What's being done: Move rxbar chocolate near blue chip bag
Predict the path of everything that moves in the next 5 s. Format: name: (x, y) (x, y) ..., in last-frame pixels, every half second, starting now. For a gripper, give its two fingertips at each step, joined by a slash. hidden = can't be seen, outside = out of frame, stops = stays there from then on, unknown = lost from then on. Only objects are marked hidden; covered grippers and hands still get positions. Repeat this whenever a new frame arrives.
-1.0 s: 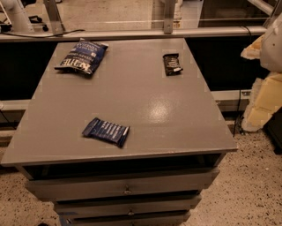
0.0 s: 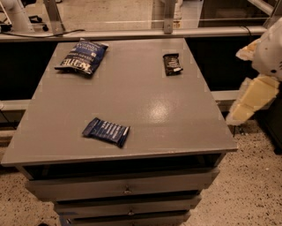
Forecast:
black rxbar chocolate bar: (172, 64) (172, 64) (172, 64) (172, 64) (172, 64) (172, 64) (172, 64) (171, 61) (166, 60) (161, 57) (145, 58)
robot gripper with yellow fingers: (231, 121)/(237, 55) (203, 98)/(219, 44) (189, 81)/(210, 39) (180, 72)/(205, 40) (176, 68)/(202, 42) (171, 71)/(195, 48) (168, 73)/(189, 54) (169, 68)/(178, 58) (173, 63)/(173, 60) (167, 56)/(168, 53) (151, 54)/(152, 51)

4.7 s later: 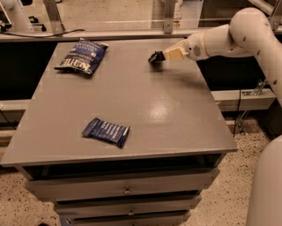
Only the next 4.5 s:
black rxbar chocolate bar: (157, 57) (139, 58) (122, 60) (110, 62) (104, 65) (102, 67) (102, 68) (103, 70) (104, 73) (104, 73)
robot gripper with yellow fingers: (163, 54)/(164, 52) (145, 54)/(146, 51) (127, 54)/(128, 52) (114, 57)/(115, 54) (109, 61)/(109, 58) (108, 64)/(109, 60) (108, 65)/(109, 62) (110, 69)/(111, 58) (113, 80)/(119, 49) (130, 83)/(137, 41)

